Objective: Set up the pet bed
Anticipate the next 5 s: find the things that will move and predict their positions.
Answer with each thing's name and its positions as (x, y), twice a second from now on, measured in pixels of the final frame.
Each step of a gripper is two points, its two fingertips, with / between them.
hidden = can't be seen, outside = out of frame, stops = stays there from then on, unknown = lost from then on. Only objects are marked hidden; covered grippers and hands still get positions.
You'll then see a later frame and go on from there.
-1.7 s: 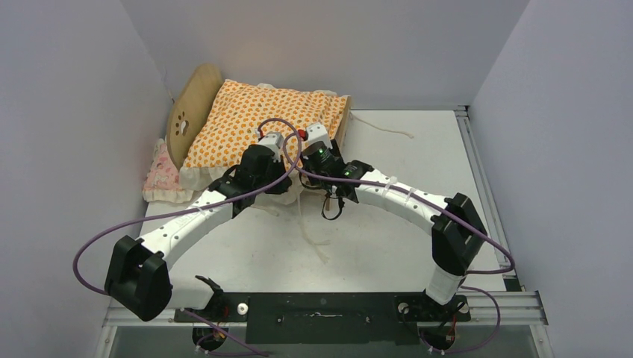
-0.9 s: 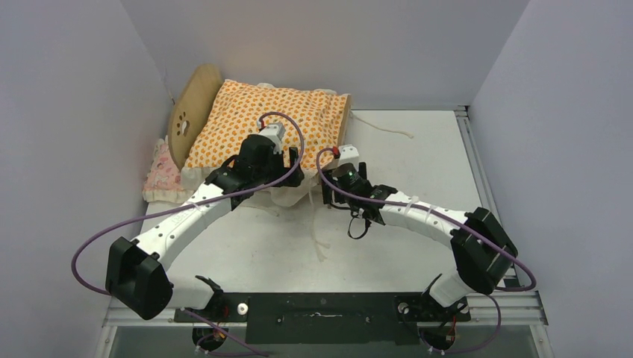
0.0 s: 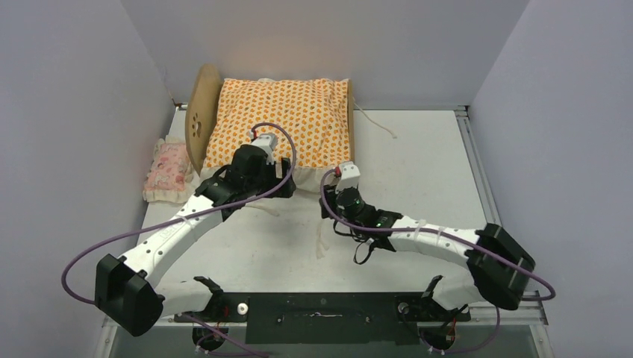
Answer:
robot's left gripper: (269, 185)/(294, 186) (259, 190)/(285, 191) (257, 194)/(283, 194) (262, 195)/(287, 196) (270, 203)/(294, 204) (273, 204)/(297, 204) (276, 206)/(300, 207) (285, 213)/(310, 214) (302, 217)/(327, 219) (330, 217)/(340, 218) (309, 227)/(310, 227)
robot's right gripper: (322, 200)/(337, 196) (317, 193)/(331, 190) (323, 185)/(326, 184) (316, 219)/(319, 218) (313, 248)/(316, 246) (318, 239)/(333, 231) (332, 220)/(345, 218) (330, 221)/(339, 221) (362, 222)/(365, 223) (363, 221)/(366, 221) (360, 206)/(363, 206)

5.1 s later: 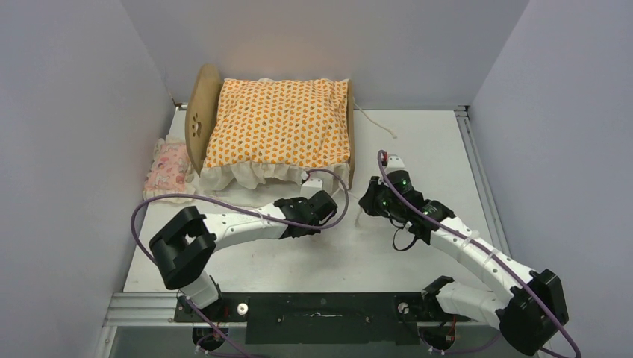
robot's left gripper: (308, 224)/(309, 225) (343, 238)/(347, 239) (309, 224)/(319, 223) (307, 224)/(321, 223) (319, 223)/(335, 224) (331, 233)/(333, 234) (341, 253)/(347, 254) (316, 239)/(327, 240) (306, 230)/(319, 230) (318, 227)/(331, 227) (321, 228)/(327, 228)
robot's right gripper: (360, 202)/(363, 202) (354, 203)/(356, 203) (337, 210)/(339, 209) (346, 229)/(358, 227) (351, 241)/(367, 238) (364, 231)/(367, 231) (357, 218)/(359, 217) (345, 217)/(348, 217) (323, 210)/(336, 210) (340, 208)/(347, 207) (340, 206)/(345, 205)

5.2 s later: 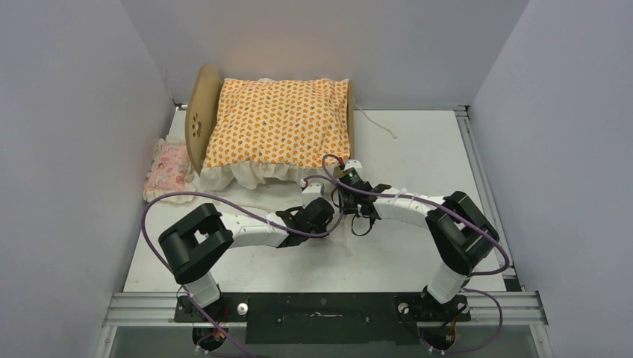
robot's left gripper: (321, 227)/(324, 227) (321, 226)/(324, 225) (324, 225)/(326, 225) (324, 225)/(327, 225) (324, 226)/(326, 225) (327, 215)/(332, 214) (329, 208)/(342, 207) (320, 215)/(330, 214) (327, 216)/(330, 215) (325, 214)/(330, 213) (328, 211)/(335, 208)
robot's right gripper: (341, 207)/(344, 207) (341, 209)/(348, 208) (338, 207)/(345, 206) (341, 210)/(347, 209) (339, 212)/(342, 211) (338, 212)/(341, 211) (340, 212)/(342, 212) (336, 216)/(339, 215) stops

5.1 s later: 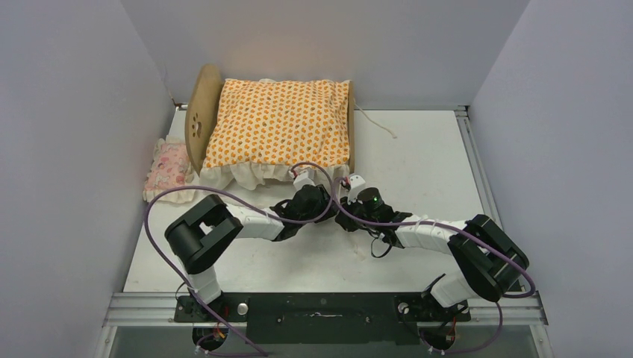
robot's left gripper: (331, 209)/(339, 206) (339, 208)/(340, 208) (334, 206)/(335, 206) (331, 206)/(332, 205) (329, 206)/(330, 205) (324, 205)/(326, 204) (324, 205)/(325, 205) (324, 207)/(330, 204) (311, 195)/(326, 190) (323, 202)/(338, 195) (335, 201)/(336, 201)
robot's right gripper: (335, 220)/(338, 218) (336, 219)/(338, 218) (336, 210)/(342, 207) (336, 210)/(341, 209) (332, 207)/(339, 206) (328, 205)/(337, 203) (333, 204)/(336, 203) (340, 206)/(343, 205) (334, 203)/(336, 202) stops

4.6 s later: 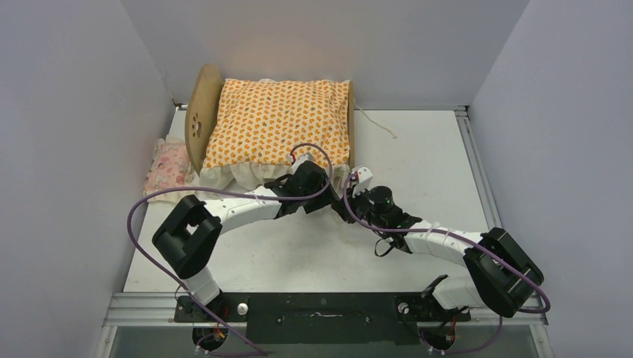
robot's left gripper: (324, 205)/(338, 199) (335, 201)/(337, 200) (336, 200)/(338, 199) (335, 198)/(337, 197) (333, 119)/(334, 118) (320, 111)/(322, 111) (332, 150)/(334, 150) (334, 154)/(336, 154) stops
robot's right gripper: (333, 205)/(335, 204) (334, 209)/(346, 203) (338, 232)/(353, 226) (341, 226)/(343, 225) (357, 222)/(360, 221) (363, 221)/(365, 221) (354, 205)/(365, 203) (343, 178)/(353, 178) (344, 179)/(352, 179) (326, 158)/(329, 157) (325, 152)/(341, 151)

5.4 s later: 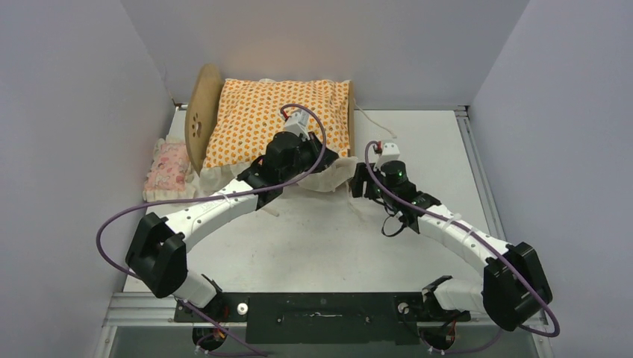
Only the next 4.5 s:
robot's left gripper: (337, 155)/(338, 155) (336, 153)/(337, 152) (333, 144)/(334, 144) (316, 95)/(318, 94) (291, 88)/(292, 88) (283, 82)/(284, 81) (290, 93)/(291, 93) (350, 206)/(352, 207) (319, 218)/(333, 228) (307, 199)/(324, 201)
robot's right gripper: (351, 183)/(371, 180) (346, 205)/(362, 202) (351, 200)/(354, 200) (371, 205)/(374, 206) (365, 211)/(367, 211) (369, 204)/(372, 205) (366, 205)/(369, 205) (359, 199)/(363, 199) (356, 183)/(371, 182) (350, 173)/(359, 173)

